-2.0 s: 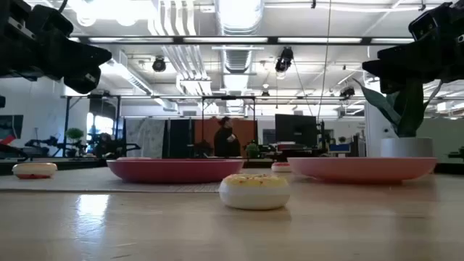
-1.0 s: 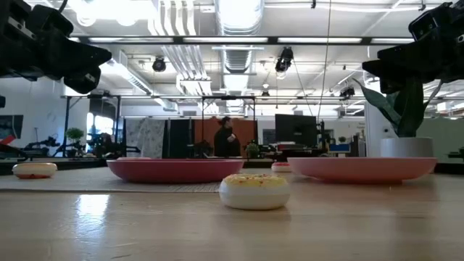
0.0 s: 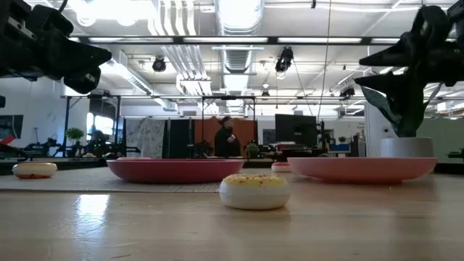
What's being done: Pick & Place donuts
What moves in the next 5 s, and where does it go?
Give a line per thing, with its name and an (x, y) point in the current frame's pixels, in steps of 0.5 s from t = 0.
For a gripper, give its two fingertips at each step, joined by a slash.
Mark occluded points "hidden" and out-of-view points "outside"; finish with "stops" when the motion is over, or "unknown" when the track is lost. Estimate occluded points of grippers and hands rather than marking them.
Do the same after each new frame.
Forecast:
large chocolate-iced donut: hidden hidden hidden hidden hidden hidden hidden hidden (420, 103) (370, 136) (379, 155)
robot's right gripper: (358, 66)/(355, 82) (355, 65)/(355, 85) (356, 53)/(359, 76) outside outside outside outside outside (385, 102)/(385, 103) (360, 139)/(361, 140) (357, 142)/(372, 148)

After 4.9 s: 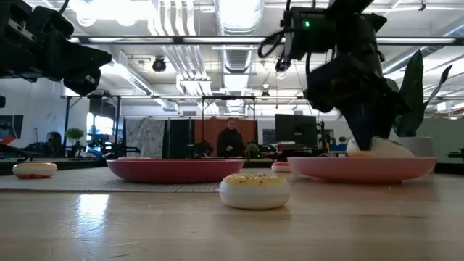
large chocolate-iced donut: (381, 154) (373, 162) (370, 165) stops
large golden donut with pale icing: hidden hidden hidden hidden hidden (318, 129) (353, 131) (366, 142) (369, 148) stops
robot's left gripper: (106, 64)/(106, 64) (106, 64)/(106, 64) (106, 64)/(106, 64) (106, 64)/(106, 64) (106, 64)/(106, 64) (106, 64)/(106, 64) (106, 64)/(106, 64) (106, 64)/(106, 64) (106, 64)/(106, 64) (106, 64)/(106, 64) (111, 44)/(111, 44)
robot's right gripper: (367, 150)/(378, 153) (343, 119)/(361, 123) (319, 127)/(337, 126) (329, 154)/(341, 149) (330, 170)/(339, 166) (321, 145)/(321, 145) (344, 118)/(344, 118) (359, 140)/(359, 140) (358, 136)/(359, 139) (285, 99)/(290, 105) (271, 96)/(279, 102)

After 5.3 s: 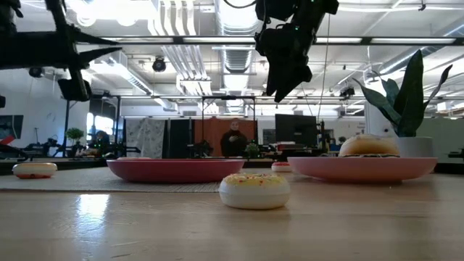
large pink-iced donut: (134, 165) (134, 165) (134, 165) (134, 165) (133, 165) (133, 165) (153, 137) (209, 95) (247, 94) (257, 81) (262, 78)
robot's left gripper: (120, 50)/(120, 50) (121, 25)/(121, 25) (124, 91)/(128, 90) (117, 134)/(129, 130) (126, 149)/(137, 148) (122, 159)/(129, 158) (145, 133)/(145, 132) (210, 94)/(210, 94) (239, 102)/(240, 101) (251, 82)/(251, 82) (255, 80)/(255, 80)
robot's right gripper: (269, 96)/(276, 101) (269, 96)/(276, 101) (271, 98)/(277, 103) (274, 100)/(280, 105) (277, 104)/(284, 108) (279, 105)/(285, 109) (283, 102)/(289, 107) (299, 92)/(306, 101) (271, 59)/(281, 78) (259, 55)/(273, 82) (262, 63)/(274, 85)

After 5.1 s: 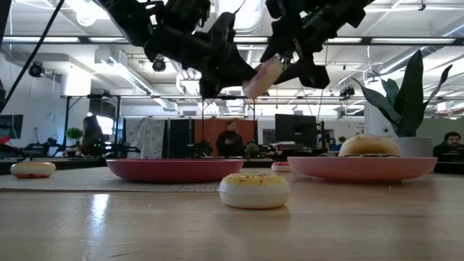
large pink-iced donut: (262, 78) (272, 86) (323, 115) (326, 129) (329, 143) (331, 149) stops
small red-iced donut: (283, 167) (283, 167) (283, 167) (283, 167) (283, 167) (283, 167) (283, 167) (283, 167) (282, 161) (280, 151) (239, 120)
robot's left gripper: (256, 78)/(256, 77) (244, 94)/(249, 83) (210, 94)/(215, 85) (180, 87)/(185, 76) (174, 86)/(179, 75) (174, 87)/(179, 76) (171, 91)/(176, 79) (170, 90)/(175, 77) (169, 92)/(175, 80) (167, 95)/(173, 83) (131, 123)/(138, 114)
robot's right gripper: (262, 65)/(272, 84) (273, 78)/(275, 82) (321, 105)/(323, 107) (317, 128)/(320, 131) (321, 137)/(334, 147) (318, 117)/(328, 122) (287, 143)/(299, 145) (284, 160)/(293, 161) (283, 166)/(290, 168) (284, 159)/(285, 160) (240, 121)/(240, 121)

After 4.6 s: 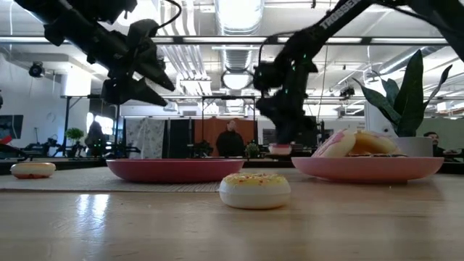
small red-iced donut: (280, 149) (228, 113) (219, 146) (220, 148) (217, 147) (214, 150) (212, 159) hidden hidden hidden hidden
robot's left gripper: (164, 98)/(171, 87) (126, 122)/(133, 113) (112, 108)/(118, 99) (132, 96)/(136, 86) (187, 105)/(188, 100) (201, 145)/(203, 142) (196, 142)/(200, 140) (169, 99)/(174, 95) (164, 76)/(171, 69) stops
robot's right gripper: (281, 151)/(281, 151) (230, 119)/(230, 119) (220, 148)/(226, 152) (222, 151)/(237, 158) (219, 149)/(234, 157) (216, 146)/(232, 156) (222, 134)/(236, 143) (235, 145)/(249, 150) (229, 161)/(240, 165) (223, 159)/(233, 161) (225, 170)/(232, 171)

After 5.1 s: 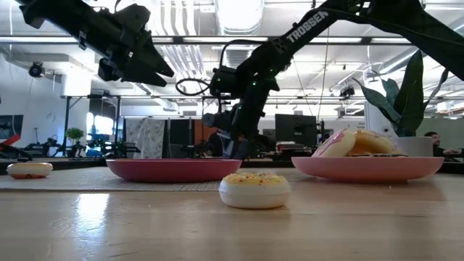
small dark-iced white donut: hidden hidden (195, 139) (194, 149) (193, 158) (192, 164) hidden hidden hidden hidden hidden
small orange-iced donut: (30, 170) (30, 170) (30, 170) (30, 170) (30, 170) (30, 170) (30, 170) (30, 170) (32, 169) (37, 167) (42, 164)
robot's left gripper: (163, 78)/(170, 71) (143, 96)/(150, 92) (125, 104)/(131, 100) (122, 100)/(127, 94) (159, 105)/(164, 98) (177, 133)/(184, 128) (95, 129)/(100, 125) (27, 147)/(30, 148) (30, 151)/(32, 156) (34, 159)/(35, 166) (45, 162)/(45, 163)
robot's right gripper: (226, 170)/(231, 171) (214, 140)/(215, 140) (200, 139)/(201, 140) (196, 151)/(206, 154) (193, 148)/(205, 152) (193, 142)/(206, 147) (202, 136)/(212, 140) stops

